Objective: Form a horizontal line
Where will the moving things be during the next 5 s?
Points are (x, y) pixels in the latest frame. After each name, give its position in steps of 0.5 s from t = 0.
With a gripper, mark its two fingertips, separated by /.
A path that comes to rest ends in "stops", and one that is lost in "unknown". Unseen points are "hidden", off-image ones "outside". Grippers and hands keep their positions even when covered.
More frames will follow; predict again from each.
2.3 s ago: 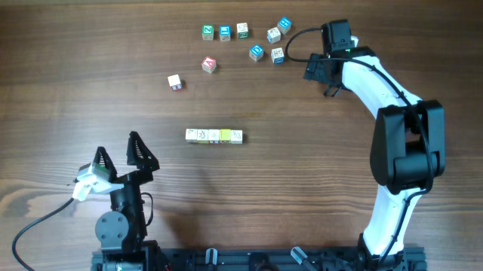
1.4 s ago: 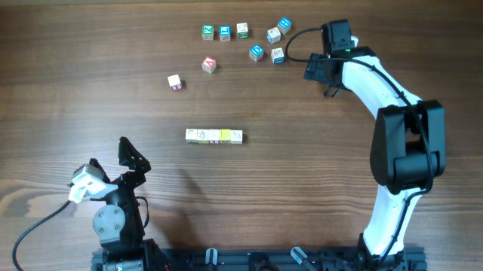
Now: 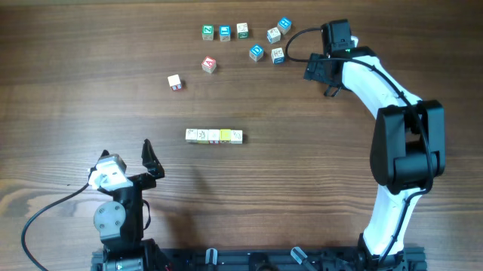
robot's left gripper: (109, 151)/(146, 141) (126, 146)/(164, 142) stops
robot's right gripper: (315, 71)/(347, 79) (315, 71)/(347, 79) (315, 71)/(347, 79) (315, 71)/(347, 79) (315, 71)/(347, 79) (316, 65)/(349, 74) (353, 5)/(396, 21) (355, 21)/(399, 37) (342, 81)/(380, 94) (346, 129)/(381, 139) (361, 120)/(395, 127)

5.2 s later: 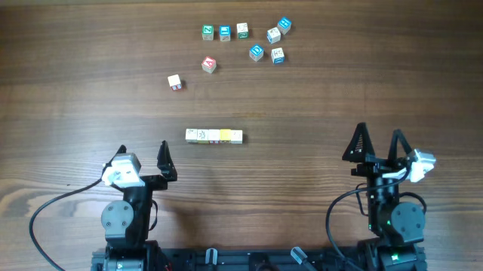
robot's right gripper: (361, 124)/(395, 130) (368, 128)/(402, 132) (352, 133)/(386, 137) (349, 135)/(383, 139) (363, 132)/(396, 141) (363, 132)/(396, 141) (363, 132)/(396, 141) (339, 141)/(382, 134) stops

